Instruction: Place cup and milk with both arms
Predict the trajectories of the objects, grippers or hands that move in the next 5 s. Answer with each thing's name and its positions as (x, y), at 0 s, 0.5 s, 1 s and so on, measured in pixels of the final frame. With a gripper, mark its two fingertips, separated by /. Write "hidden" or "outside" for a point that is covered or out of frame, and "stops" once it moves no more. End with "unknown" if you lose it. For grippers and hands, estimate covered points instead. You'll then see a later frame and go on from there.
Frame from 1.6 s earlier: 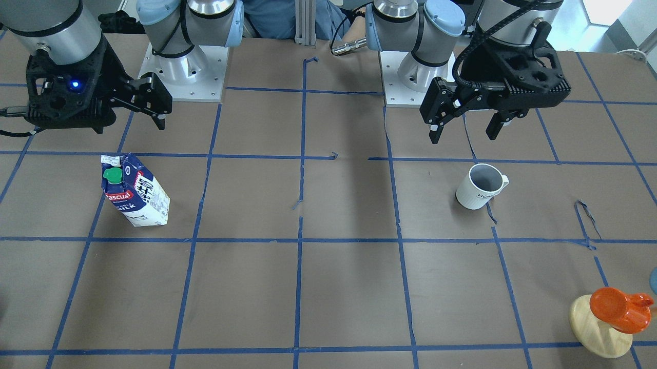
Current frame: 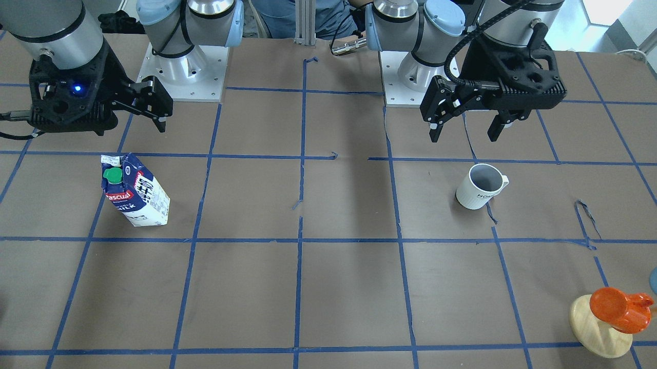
white mug: (480, 187) (480, 187) (480, 187) (480, 187) (480, 187) (480, 187) (479, 187) (460, 188) (424, 191) (389, 191) (358, 185)
robot's left gripper: (489, 137)/(435, 139) (486, 137)/(434, 139) (491, 140)/(439, 140) (492, 150)/(446, 152) (490, 178)/(452, 178) (483, 180)/(449, 178) (467, 182)/(458, 181) (468, 186)/(466, 186) (439, 188)/(437, 188) (361, 181)/(359, 181) (294, 166)/(293, 166)
robot's right gripper: (163, 128)/(107, 131) (163, 128)/(107, 131) (162, 129)/(106, 132) (161, 131)/(105, 134) (160, 135)/(106, 137) (149, 139)/(97, 140) (144, 150)/(94, 151) (137, 158)/(90, 160) (139, 161)/(93, 166) (137, 171)/(91, 176) (137, 175)/(93, 180)

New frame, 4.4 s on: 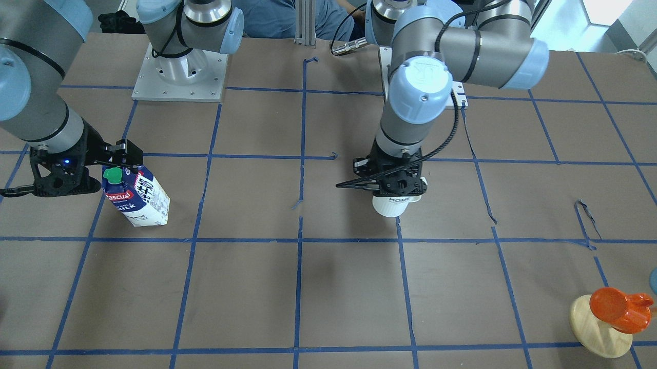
white mug: (396, 193) (365, 186) (334, 180) (302, 174) stops
blue and white milk carton: (135, 191) (135, 191) (135, 191) (135, 191) (133, 193) (151, 196) (192, 197) (228, 189) (251, 178) (258, 174) (261, 172)
robot's left gripper: (380, 184)/(379, 184) (304, 169)/(302, 169) (285, 163)/(282, 163) (294, 165)/(270, 166) (333, 168)/(289, 170) (424, 161)/(375, 160) (464, 133)/(415, 130) (470, 123)/(422, 121) stops
robot's right gripper: (137, 169)/(91, 174) (136, 175)/(92, 180) (138, 177)/(97, 181) (137, 179)/(100, 183) (128, 182)/(109, 184) (137, 184)/(118, 185) (188, 181)/(170, 180) (228, 172)/(210, 171) (254, 162)/(237, 162) (262, 158)/(245, 159) (268, 157)/(244, 158)

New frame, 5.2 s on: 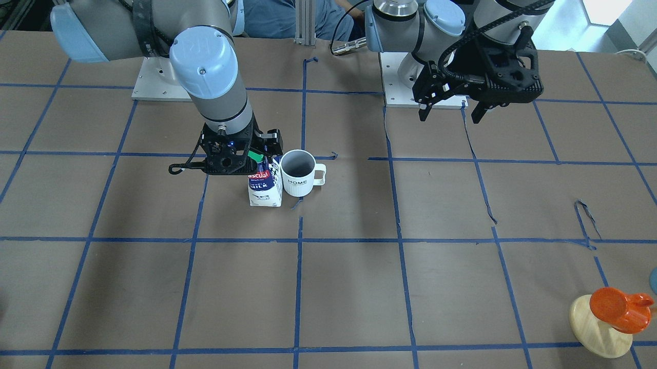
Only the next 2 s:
robot's right gripper: (268, 158)/(232, 159) (236, 160)/(190, 157) (181, 153)/(130, 148) (165, 139)/(113, 134) (168, 131)/(116, 127)

